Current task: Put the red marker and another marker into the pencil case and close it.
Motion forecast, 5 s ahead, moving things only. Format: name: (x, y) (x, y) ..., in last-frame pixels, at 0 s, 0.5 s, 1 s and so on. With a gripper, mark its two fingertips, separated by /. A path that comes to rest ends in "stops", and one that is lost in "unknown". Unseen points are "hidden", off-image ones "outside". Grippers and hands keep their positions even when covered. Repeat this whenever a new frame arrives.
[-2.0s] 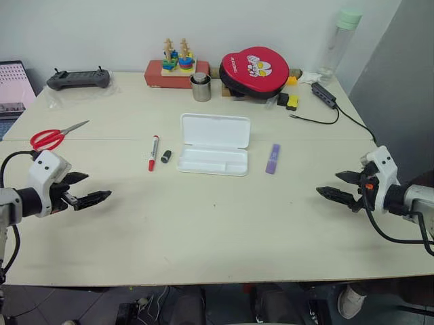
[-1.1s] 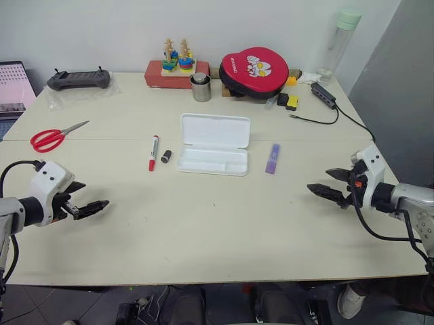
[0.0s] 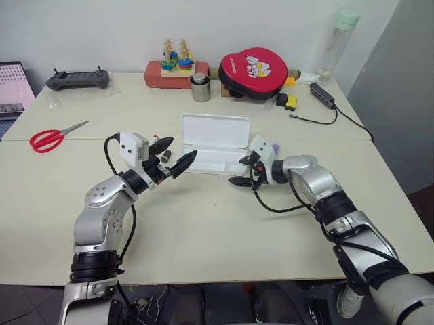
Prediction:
white plastic pencil case: (214, 144) (226, 142) (220, 150) (212, 169) (207, 183) stops
red and white marker: (154, 153) (154, 153) (154, 153) (154, 153) (154, 153) (154, 153) (150, 151) (191, 82) (195, 125) (200, 168) (203, 194)
left gripper: (174, 138)/(197, 151) (175, 137)/(199, 149) (161, 143)/(187, 154) (148, 153)/(174, 159) (142, 163)/(167, 166) (144, 158)/(162, 159) (145, 158)/(152, 158) (174, 96)/(179, 102) (188, 122)/(192, 135) (202, 147)/(205, 168) (225, 141)/(232, 171)
right gripper: (239, 161)/(228, 179) (231, 170)/(228, 177) (229, 179)/(227, 185) (223, 176)/(222, 194) (214, 162)/(214, 196) (236, 124)/(222, 149) (234, 114)/(219, 139) (258, 118)/(249, 147) (267, 127)/(255, 153) (276, 136)/(260, 159) (288, 149)/(268, 162)

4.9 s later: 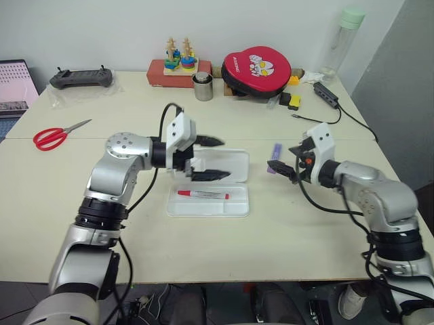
purple highlighter: (273, 158) (277, 157) (281, 156) (286, 135) (231, 186) (202, 205) (195, 205) (197, 207) stops
left gripper: (224, 143)/(231, 173) (226, 133)/(239, 160) (228, 123)/(248, 147) (215, 117)/(235, 140) (162, 152)/(178, 179) (143, 168)/(157, 196) (146, 167)/(161, 195) (144, 144)/(165, 167) (144, 141)/(165, 156) (163, 148)/(169, 162) (164, 153)/(167, 162)
right gripper: (288, 149)/(267, 162) (287, 151)/(271, 161) (287, 154)/(276, 161) (290, 140)/(283, 144) (238, 183)/(235, 193) (208, 199)/(206, 212) (201, 198)/(199, 212) (188, 162)/(180, 191) (206, 102)/(189, 130) (220, 98)/(200, 125) (223, 97)/(203, 124)

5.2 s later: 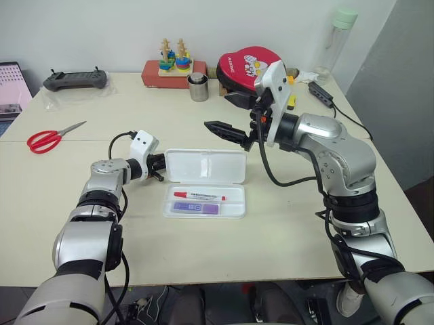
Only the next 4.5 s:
white plastic pencil case: (207, 183) (207, 183) (207, 183) (207, 183) (207, 183) (207, 183) (207, 183) (207, 189) (206, 196) (205, 200)
small black eraser: (162, 158) (154, 84) (205, 135) (220, 175) (231, 207) (231, 207) (231, 207) hidden hidden hidden
left gripper: (165, 155)/(167, 162) (153, 83)/(159, 89) (206, 131)/(208, 139) (222, 168)/(224, 180) (235, 196)/(238, 214) (197, 170)/(209, 189) (159, 145)/(180, 163) (155, 144)/(176, 161) (158, 146)/(179, 161) (150, 144)/(171, 158)
right gripper: (224, 96)/(204, 123) (235, 108)/(220, 139) (253, 130)/(240, 162) (261, 147)/(249, 178) (268, 160)/(257, 191) (250, 146)/(243, 164) (233, 132)/(230, 136) (243, 144)/(239, 150) (258, 152)/(252, 160) (277, 149)/(267, 163)

